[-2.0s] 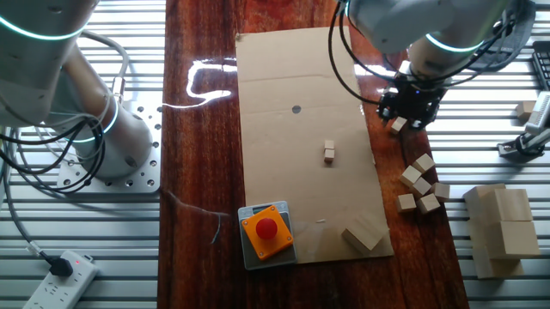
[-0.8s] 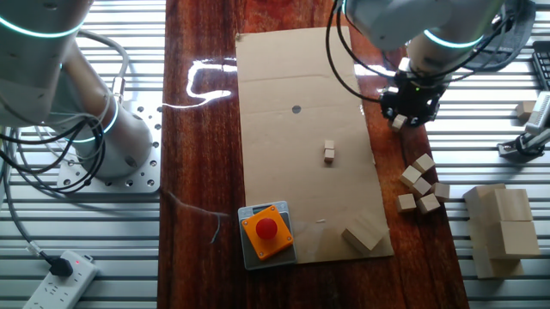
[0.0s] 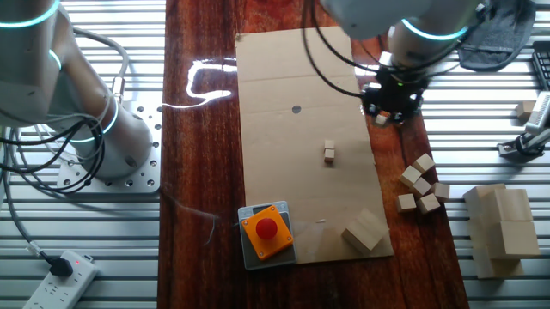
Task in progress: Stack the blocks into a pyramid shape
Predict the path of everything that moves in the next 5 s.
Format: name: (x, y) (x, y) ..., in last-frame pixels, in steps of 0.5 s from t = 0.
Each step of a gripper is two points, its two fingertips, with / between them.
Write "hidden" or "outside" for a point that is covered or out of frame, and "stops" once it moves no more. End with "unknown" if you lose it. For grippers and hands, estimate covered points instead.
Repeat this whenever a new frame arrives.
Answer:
small wooden cube: (381, 120) (363, 121) (345, 124) (337, 126) (334, 127) (335, 127) (335, 128) (335, 128) (336, 128) (332, 130) (329, 130)
gripper: (375, 122)/(382, 124) (357, 122)/(365, 124) (341, 126)/(348, 128) (331, 129)/(338, 131) (331, 130)/(338, 131) (331, 130)/(338, 131) (332, 130)/(339, 131) (332, 130)/(339, 132) (332, 129)/(339, 131) (330, 130)/(337, 131) (325, 131)/(332, 133)

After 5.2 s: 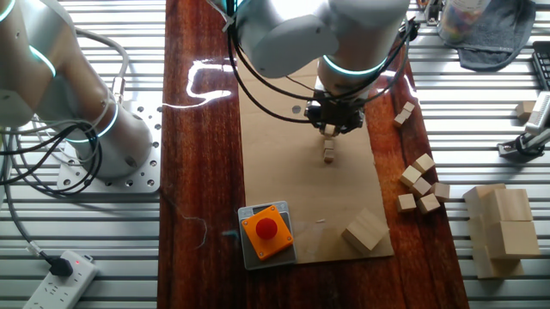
gripper: (326, 131)/(333, 133) (325, 132)/(332, 134) (326, 137)/(333, 138) (325, 137)/(332, 138) (322, 138)/(330, 139) (323, 138)/(330, 139) (323, 138)/(330, 139) (323, 139)/(331, 140) (323, 138)/(331, 139) (320, 138)/(334, 140) (314, 135)/(339, 138)

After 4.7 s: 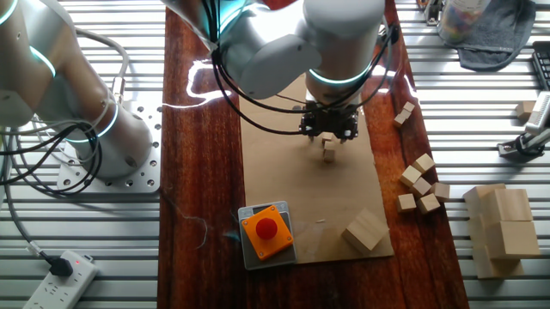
gripper: (316, 137)/(338, 139) (313, 132)/(338, 136) (312, 128)/(338, 133) (313, 125)/(335, 129) (321, 124)/(327, 126) (320, 126)/(320, 126) (321, 128)/(321, 128) (321, 129)/(321, 129) stops

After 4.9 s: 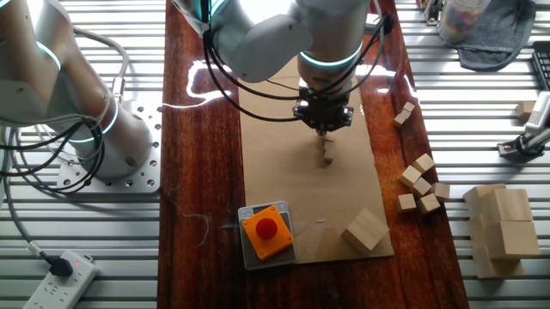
gripper: (322, 132)/(322, 132) (321, 128)/(321, 128) (322, 127)/(322, 127) (323, 126)/(323, 126) (325, 128)/(325, 128) (324, 128)/(324, 128) (324, 128)/(324, 128) (325, 130)/(325, 130) (325, 132)/(325, 132) (325, 122)/(325, 122) (344, 115)/(344, 115)

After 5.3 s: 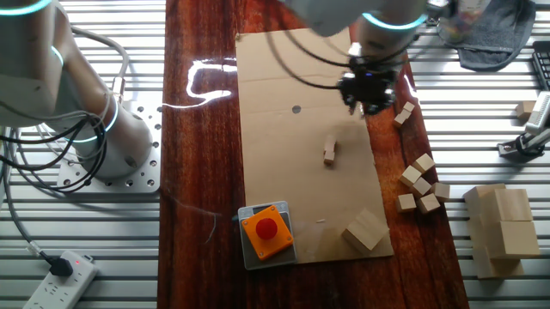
gripper: (358, 114)/(361, 115) (375, 114)/(391, 121) (380, 117)/(396, 125) (385, 119)/(400, 126) (387, 120)/(402, 127) (387, 120)/(403, 127) (387, 120)/(403, 127) (386, 117)/(401, 125) (387, 117)/(399, 123) (391, 120)/(398, 124) (392, 131)/(399, 135)

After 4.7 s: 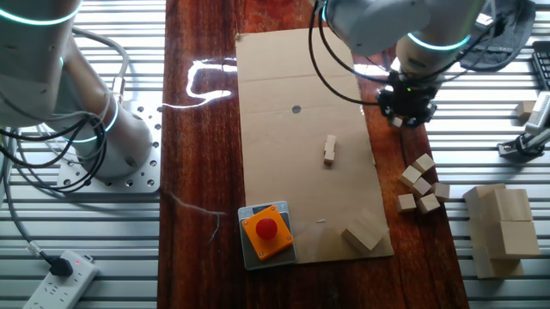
small wooden cube: (397, 123) (392, 132) (360, 141) (332, 145) (331, 147) stops
gripper: (393, 125)/(399, 128) (383, 136)/(390, 139) (350, 143)/(357, 147) (329, 146)/(336, 148) (327, 148)/(334, 150) (327, 149)/(334, 151) (325, 149)/(333, 151) (325, 150)/(333, 152) (325, 150)/(332, 152) (324, 150)/(333, 152) (320, 149)/(338, 153)

